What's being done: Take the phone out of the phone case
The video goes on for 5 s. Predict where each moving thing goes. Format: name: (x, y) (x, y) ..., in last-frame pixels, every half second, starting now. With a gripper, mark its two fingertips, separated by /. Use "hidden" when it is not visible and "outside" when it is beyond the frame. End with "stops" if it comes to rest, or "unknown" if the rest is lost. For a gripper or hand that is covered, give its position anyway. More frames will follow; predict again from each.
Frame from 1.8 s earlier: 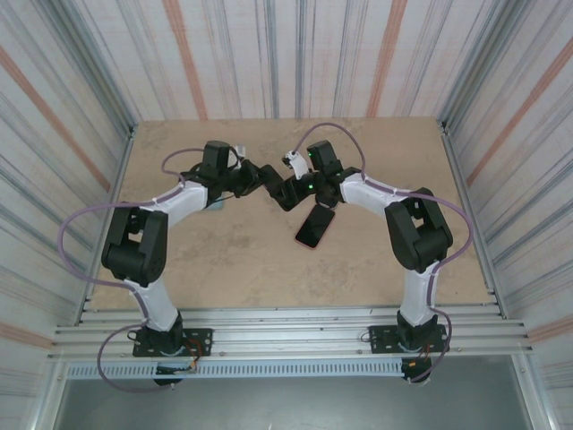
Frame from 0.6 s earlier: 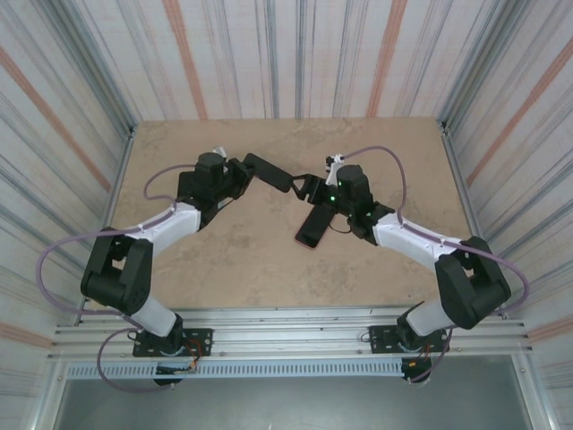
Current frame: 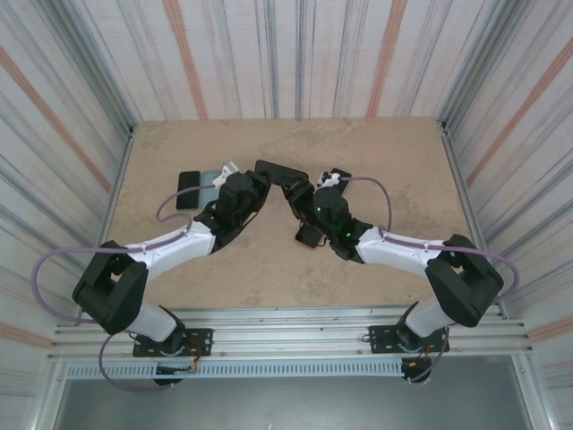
black phone with purple edge: (281, 175) (280, 177) (281, 176) (284, 176) (290, 177) (298, 169) (296, 174) (285, 179) (283, 182) (286, 173) (297, 166)
black phone case: (281, 175) (280, 177) (281, 176) (284, 176) (290, 177) (298, 169) (296, 174) (285, 179) (283, 182) (286, 173) (297, 166)
robot's left gripper: (267, 174)/(268, 172) (266, 179)/(266, 176) (266, 180)/(267, 177) (268, 182)/(268, 172) (248, 183)/(252, 163) (237, 160)/(249, 148) (270, 149)/(275, 160) (285, 163)/(284, 171) (286, 167)/(285, 168) (288, 157)/(288, 158) (291, 147)/(291, 147)
robot's right gripper: (281, 179)/(287, 191) (280, 176)/(281, 184) (278, 178)/(278, 181) (278, 177)/(278, 179) (286, 180)/(287, 182) (296, 175)/(297, 176) (295, 181)/(296, 180) (285, 187)/(286, 186) (284, 190)/(284, 188) (286, 190)/(291, 182) (297, 196)/(307, 197)

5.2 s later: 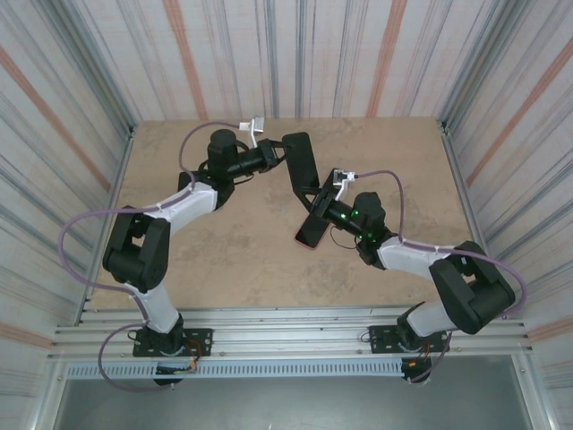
black phone with purple edge: (301, 163) (301, 153) (301, 150) (302, 147) (302, 149) (295, 143) (288, 145) (286, 149) stops
black phone case: (301, 163) (301, 153) (301, 150) (302, 147) (302, 149) (295, 143) (288, 145) (286, 149) stops
robot's left gripper: (293, 147)/(294, 146) (291, 142)/(291, 141) (290, 139)/(290, 138) (291, 137)/(291, 135) (291, 139)/(291, 137) (284, 135)/(284, 133) (283, 128)/(283, 128) (282, 134)/(282, 134) stops
robot's right gripper: (296, 189)/(302, 193) (298, 180)/(299, 182) (299, 177)/(299, 178) (300, 175)/(301, 175) (302, 179)/(303, 179) (311, 183)/(318, 182) (303, 185)/(309, 176) (295, 189)/(296, 183) (293, 189)/(293, 183) (290, 187)/(290, 184) (289, 189)/(289, 186)

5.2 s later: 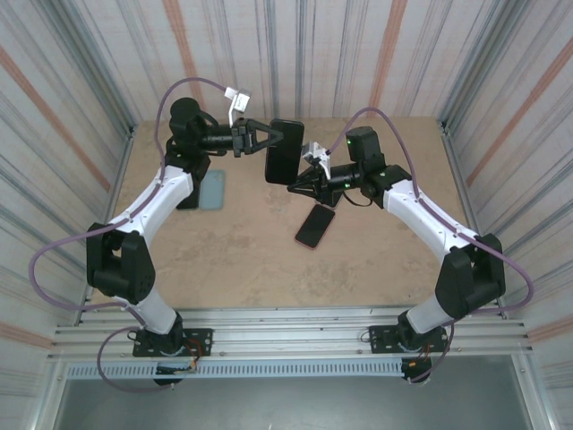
black phone with purple edge: (284, 152) (286, 151) (289, 154) (288, 154) (285, 151) (282, 149) (280, 151) (279, 154) (279, 146) (278, 139) (277, 139)
black phone case: (284, 152) (286, 151) (289, 154) (288, 154) (285, 151) (282, 149) (280, 152) (279, 154) (279, 147) (278, 140) (277, 140)
robot's left gripper: (282, 135)/(282, 136) (285, 134)/(285, 135) (288, 137)/(288, 138) (283, 133)/(284, 133) (274, 133)/(275, 131) (272, 136)/(272, 134) (271, 140)/(271, 134) (268, 150)/(272, 135) (269, 169)/(272, 155) (280, 167)/(282, 157) (280, 163)/(281, 153)
robot's right gripper: (289, 189)/(290, 186) (293, 182)/(293, 180) (292, 185)/(294, 178) (292, 173)/(296, 165) (291, 164)/(294, 169) (291, 162)/(291, 163) (290, 162)/(290, 162) (289, 162)/(289, 163) (292, 151)/(292, 151) (288, 147)/(288, 147) (282, 147)/(282, 147)

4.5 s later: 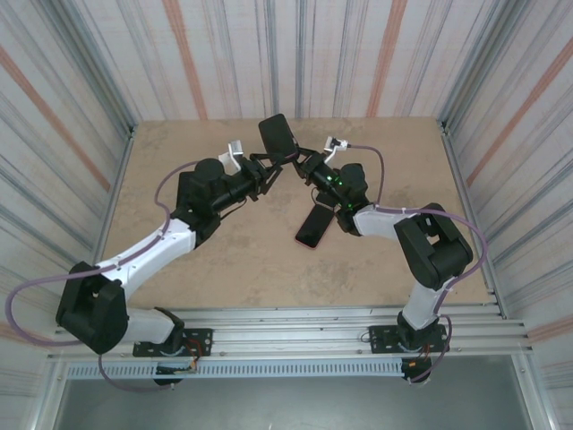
black phone with purple edge: (278, 139) (277, 139) (275, 139) (274, 139) (273, 135) (272, 131) (272, 124) (283, 121) (255, 134) (249, 159) (245, 180)
black phone case: (278, 140) (277, 140) (276, 140) (275, 141) (274, 138) (273, 135) (273, 131) (277, 142) (287, 152) (279, 162) (272, 171)
robot's left gripper: (280, 167)/(282, 157) (280, 163)/(281, 153) (278, 161)/(279, 150) (275, 154)/(275, 145) (276, 147)/(276, 145) (278, 143)/(278, 141) (281, 138)/(281, 136) (287, 136)/(287, 134) (258, 149)/(258, 147) (249, 177)/(250, 175) (246, 191)/(247, 190)
robot's right gripper: (288, 147)/(288, 148) (282, 147)/(282, 147) (282, 149)/(282, 149) (281, 148)/(281, 148) (281, 147)/(282, 147) (282, 145)/(282, 145) (281, 142)/(282, 142) (286, 153)/(286, 153) (295, 162)/(296, 162) (285, 175)/(285, 175) (279, 179)/(280, 180)

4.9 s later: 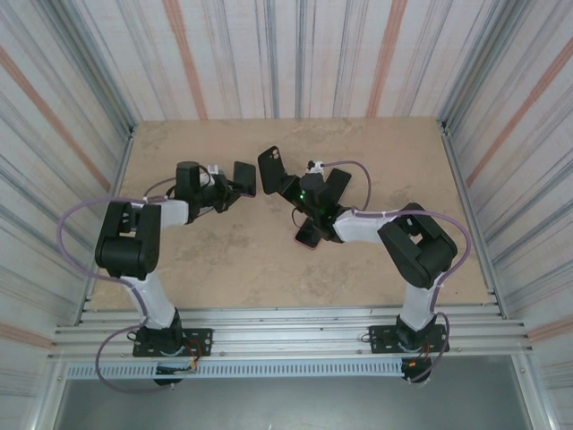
black phone case: (272, 170) (271, 173) (271, 176) (270, 178) (270, 181) (270, 182) stops
robot's left gripper: (246, 189)/(247, 188) (247, 189)/(248, 187) (246, 196)/(249, 191) (243, 203)/(248, 195) (237, 205)/(245, 196) (233, 206)/(243, 196) (231, 193)/(241, 184) (229, 188)/(240, 179) (230, 196)/(243, 184) (250, 202)/(264, 192) (251, 201)/(265, 190)
robot's right gripper: (279, 177)/(280, 178) (279, 181)/(279, 182) (279, 185)/(279, 185) (277, 186)/(277, 186) (276, 187)/(277, 187) (274, 188)/(276, 189) (273, 191)/(278, 194) (272, 192)/(285, 197) (300, 182)/(324, 191) (325, 187)/(352, 196) (321, 185)/(347, 193)

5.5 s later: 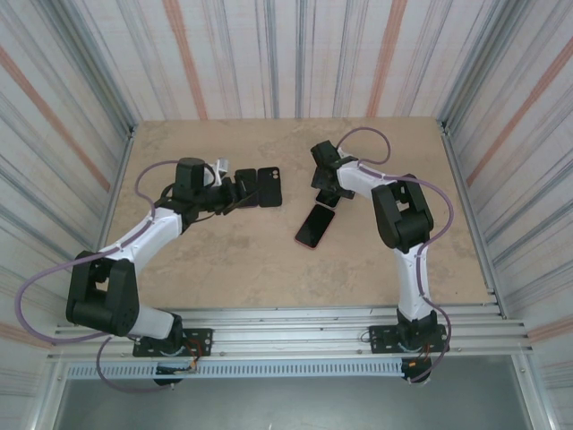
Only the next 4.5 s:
phone in pale lavender case: (335, 188) (336, 189) (337, 188) (337, 186) (335, 185) (325, 185) (317, 184) (312, 182) (305, 174) (302, 162)
robot's left gripper: (246, 198)/(260, 187) (247, 199)/(260, 188) (246, 199)/(259, 188) (250, 200)/(263, 189) (276, 185)/(290, 177) (304, 171)/(318, 167) (313, 173)/(318, 172) (310, 172)/(313, 171) (298, 163)/(300, 161) (293, 150)/(294, 148)
robot's right gripper: (323, 183)/(348, 190) (325, 186)/(346, 192) (328, 189)/(349, 195) (331, 188)/(353, 192) (325, 182)/(345, 183) (313, 184)/(332, 183) (306, 183)/(325, 182) (304, 182)/(326, 181) (311, 185)/(327, 187) (303, 188)/(310, 193)

